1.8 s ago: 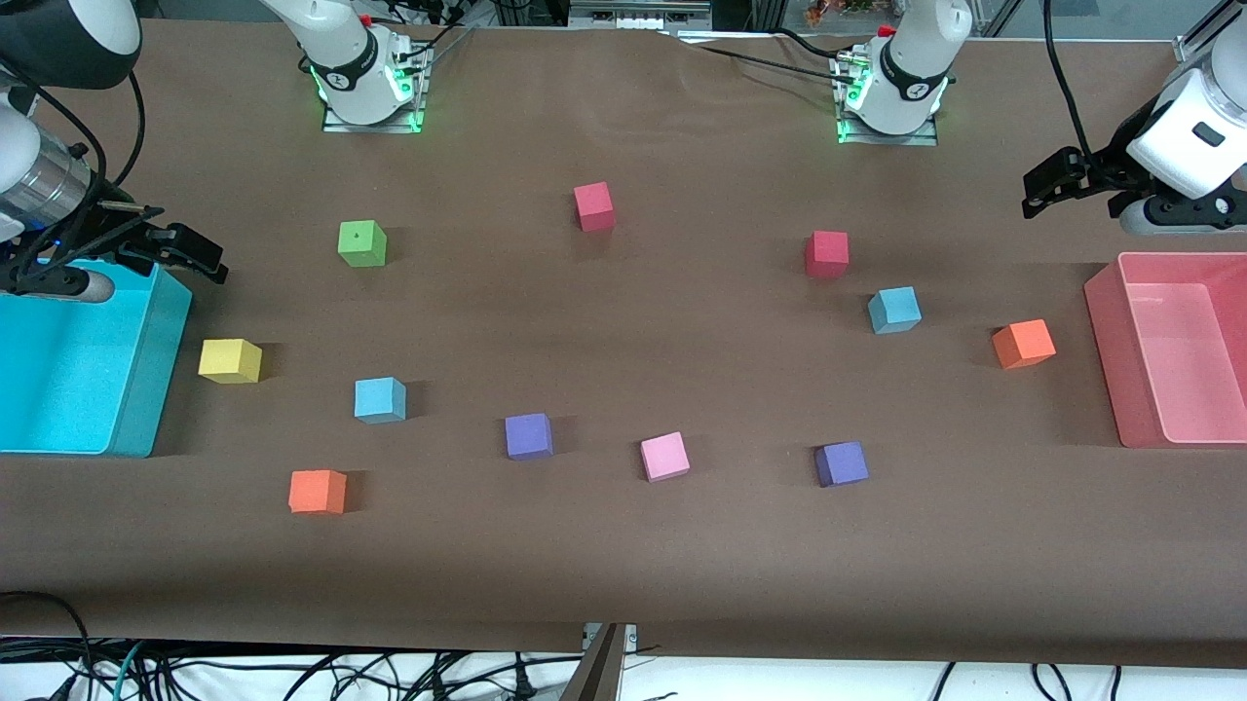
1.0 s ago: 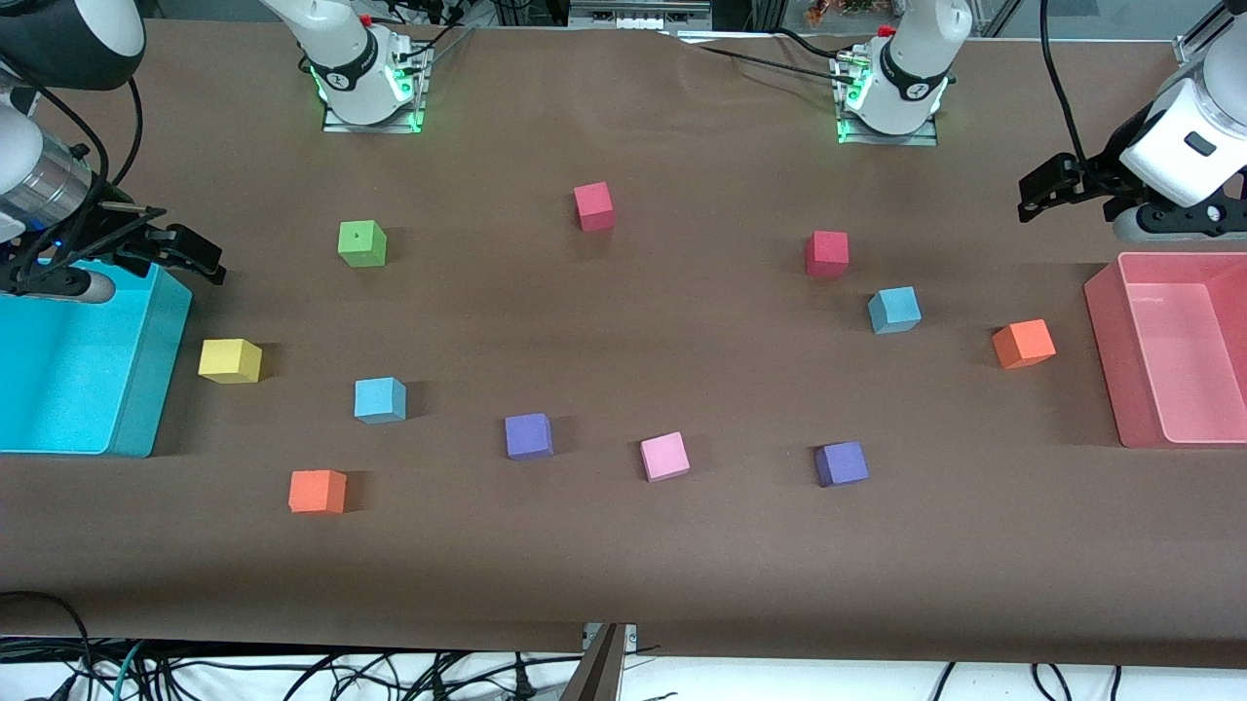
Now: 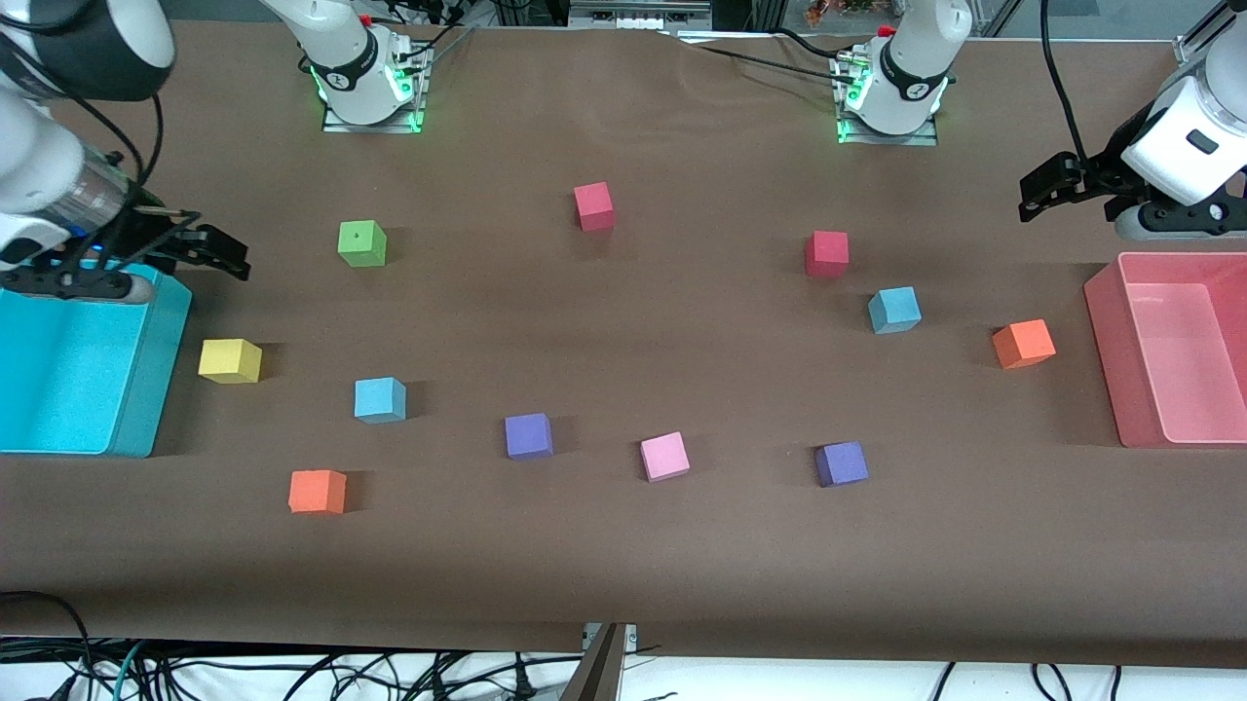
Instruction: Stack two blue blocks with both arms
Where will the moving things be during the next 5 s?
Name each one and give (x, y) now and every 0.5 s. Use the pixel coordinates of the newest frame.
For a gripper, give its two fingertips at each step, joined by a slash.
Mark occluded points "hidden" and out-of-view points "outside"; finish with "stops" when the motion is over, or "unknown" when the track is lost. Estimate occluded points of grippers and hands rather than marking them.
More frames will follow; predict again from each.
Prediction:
light blue block: (380, 399) (380, 399) (380, 399) (380, 399) (380, 399) (380, 399) (436, 387) (516, 370) (596, 353) (625, 349) (623, 352)
robot's right gripper: (175, 270)/(242, 275) (252, 311)/(316, 310) (330, 385)/(384, 382) (346, 403)/(398, 399) (347, 408)/(398, 402) (366, 413)/(399, 409) (342, 389)/(378, 384) (452, 358)/(489, 353) (594, 341)/(628, 343) (615, 358)/(647, 360) (600, 360)/(652, 362)

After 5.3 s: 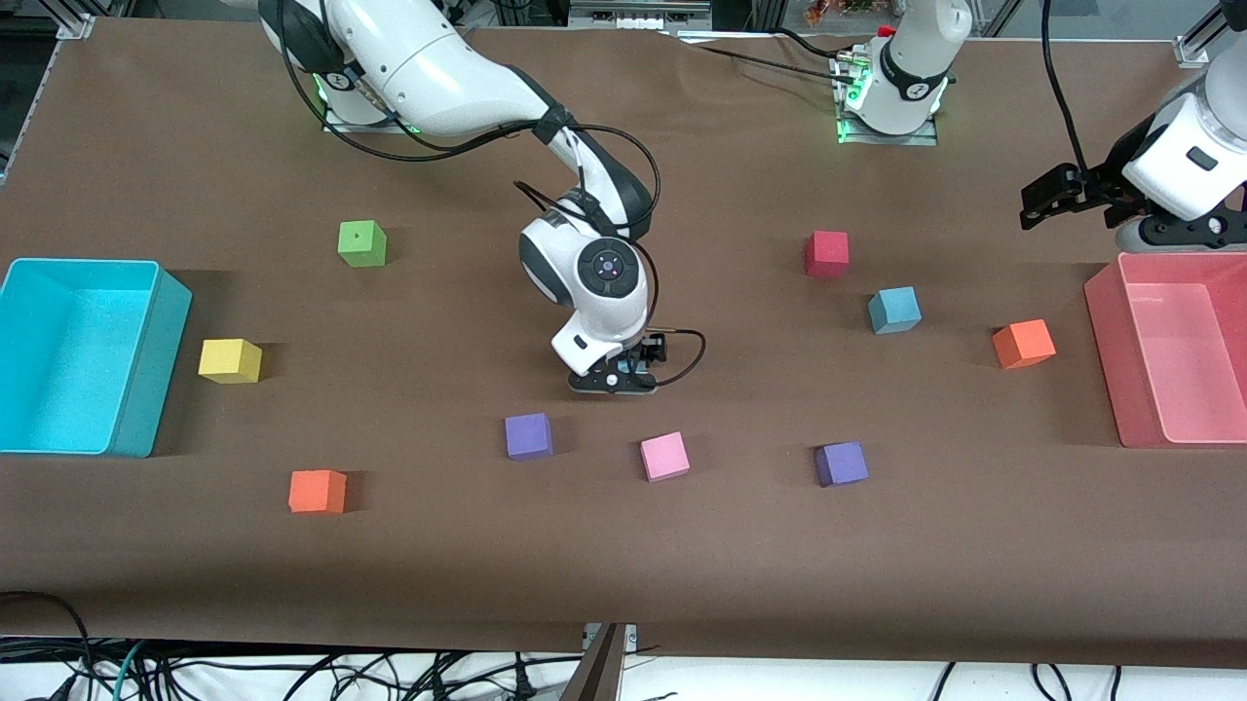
light blue block: (894, 310) (894, 310) (894, 310) (894, 310) (894, 310) (892, 311) (872, 319) (752, 319) hidden hidden hidden
robot's left gripper: (1026, 221)/(1104, 219) (1000, 262)/(1074, 261) (926, 315)/(987, 316) (889, 316)/(941, 317) (878, 310)/(928, 310) (880, 314)/(911, 314) (863, 319)/(896, 323) (726, 315)/(762, 317) (646, 324)/(680, 322) (606, 335)/(639, 329) (605, 348)/(637, 342)
robot's right gripper: (593, 361)/(645, 363) (578, 336)/(636, 323) (560, 341)/(606, 314) (561, 351)/(597, 316) (567, 358)/(597, 318) (578, 357)/(603, 314) (588, 361)/(610, 316) stops

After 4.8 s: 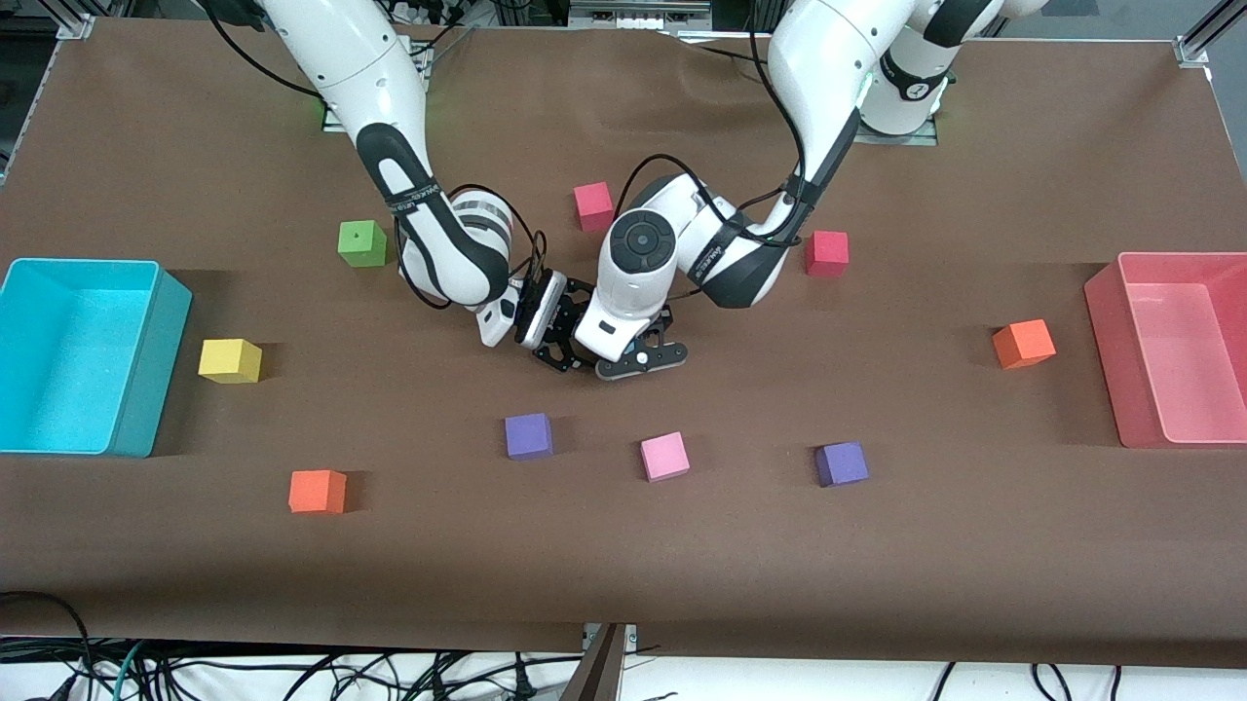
robot's left gripper: (602, 345)/(634, 338) (604, 348)/(636, 342) (594, 346)/(643, 336) (607, 352)/(661, 339) (711, 343)/(773, 334) (878, 264)/(946, 265) (990, 199)/(1066, 204) (999, 198)/(1075, 202) (1032, 225)/(1107, 225) stops
robot's right gripper: (595, 363)/(615, 317) (595, 363)/(615, 317) (595, 363)/(615, 317) (595, 363)/(616, 318) (562, 343)/(584, 298) (524, 324)/(547, 279) (450, 305)/(476, 264) (315, 285)/(361, 261) (162, 281)/(230, 275) (86, 270)/(162, 268) (98, 259)/(174, 256)

